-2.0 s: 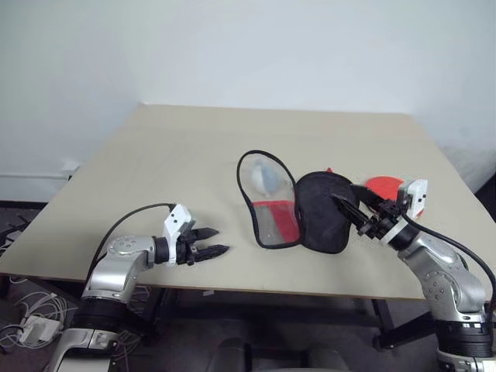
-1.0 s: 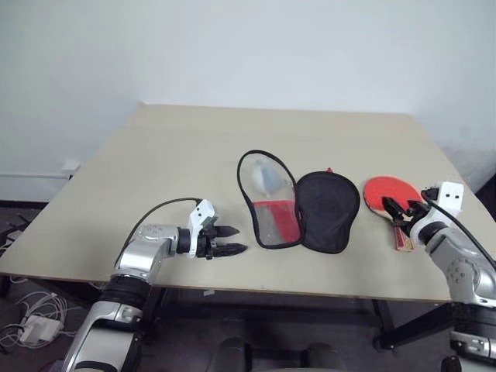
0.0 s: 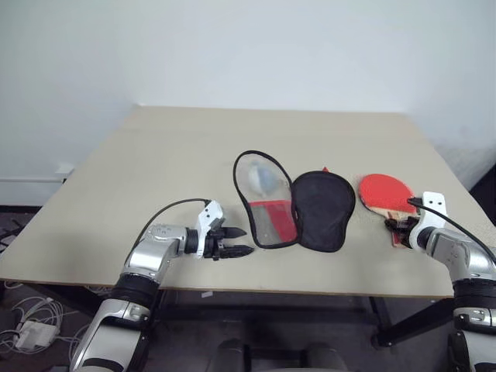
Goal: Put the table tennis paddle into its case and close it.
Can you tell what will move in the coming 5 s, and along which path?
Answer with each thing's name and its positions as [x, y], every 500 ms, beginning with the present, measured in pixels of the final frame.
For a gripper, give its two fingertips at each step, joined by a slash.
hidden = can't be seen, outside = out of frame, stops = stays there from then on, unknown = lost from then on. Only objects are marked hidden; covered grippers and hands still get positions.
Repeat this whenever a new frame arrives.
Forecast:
red table tennis paddle: [389, 203] [392, 190] [325, 184] [329, 198] [327, 202] stops
red and black paddle case: [295, 205] [292, 204] [295, 204] [297, 203] [297, 203] [306, 202] [320, 200] [327, 208] stops
left gripper: [254, 250]/[247, 233] [258, 249]/[251, 232] [261, 249]/[255, 232] [266, 248]/[260, 231] [266, 248]/[260, 231] [288, 241]/[281, 224] [324, 229]/[317, 212] [331, 235]/[323, 224] [316, 221]/[311, 220] [320, 217]/[315, 219] [316, 224]/[312, 226]
right gripper: [385, 222]/[399, 222] [388, 210]/[401, 209] [322, 205]/[333, 204] [324, 218]/[336, 217] [317, 220]/[336, 218] [335, 190]/[362, 195] [375, 142]/[399, 157] [397, 147]/[421, 165] [380, 166]/[405, 179] [363, 185]/[391, 190] [369, 187]/[398, 193]

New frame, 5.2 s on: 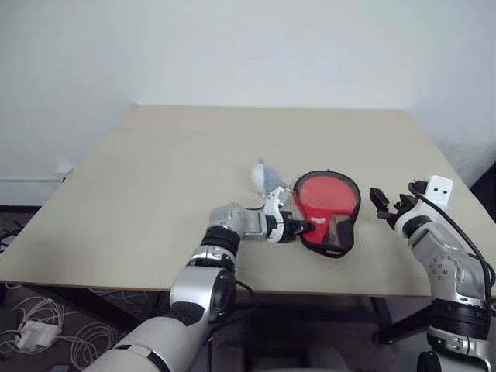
red table tennis paddle: [328, 205] [327, 227] [327, 248] [325, 250] stops
red and black paddle case: [327, 212] [325, 234] [325, 255] [323, 258] stops
blue and white plush zipper charm: [264, 177] [272, 187] [280, 198] stops
left gripper: [315, 226]/[310, 229] [310, 254]/[306, 255] [308, 282]/[304, 281] [309, 281]/[303, 283] [298, 274]/[290, 275] [286, 253]/[277, 234] [303, 251]/[291, 223] [312, 255]/[299, 225] stops
right gripper: [371, 188]/[400, 194] [372, 192]/[401, 198] [371, 195]/[401, 201] [369, 194]/[398, 199] [368, 192]/[397, 197] [367, 189]/[396, 193] [366, 185]/[395, 189] [362, 181]/[391, 184] [318, 178]/[341, 180] [279, 189]/[294, 191] [279, 195]/[286, 198]

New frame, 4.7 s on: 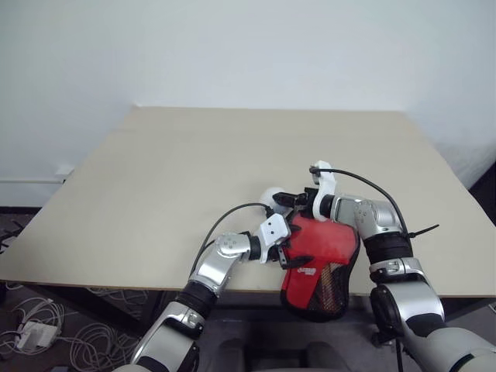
red table tennis paddle: [322, 249] [322, 249] [323, 248] [327, 247] [332, 248] [334, 249] stops
red and black paddle case: [319, 258] [319, 258] [320, 257] [323, 257] [328, 257] stops
blue and white plush zipper charm: [275, 202] [282, 200] [309, 183] [343, 184] [390, 213] [394, 254] [387, 283] [379, 305] [372, 328] [367, 314] [344, 276]
left gripper: [314, 257]/[302, 228] [315, 257]/[302, 227] [316, 256]/[304, 226] [318, 255]/[307, 226] [322, 256]/[311, 227] [324, 258]/[313, 228] stops
right gripper: [272, 197]/[284, 200] [283, 194]/[288, 197] [314, 179]/[317, 183] [348, 180]/[350, 184] [400, 215]/[403, 217] [403, 256]/[407, 257] [394, 288]/[401, 289] [388, 315]/[395, 314] [381, 341]/[389, 339] [376, 324]/[384, 323] [349, 277]/[357, 277]

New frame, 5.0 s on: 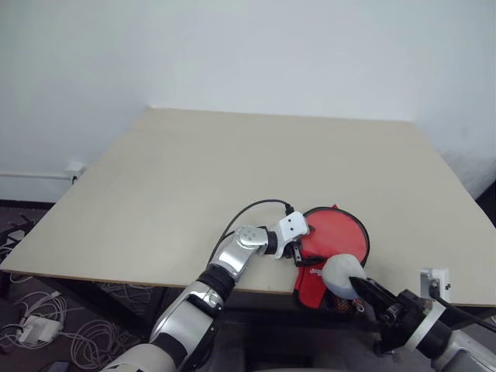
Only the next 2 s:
left gripper: [326, 259]/[315, 229] [325, 259]/[315, 229] [316, 240]/[301, 220] [288, 237]/[275, 216] [259, 234]/[249, 211]
right gripper: [349, 277]/[357, 277] [335, 270]/[359, 269] [338, 263]/[364, 263] [356, 230]/[380, 227] [373, 197]/[395, 192]

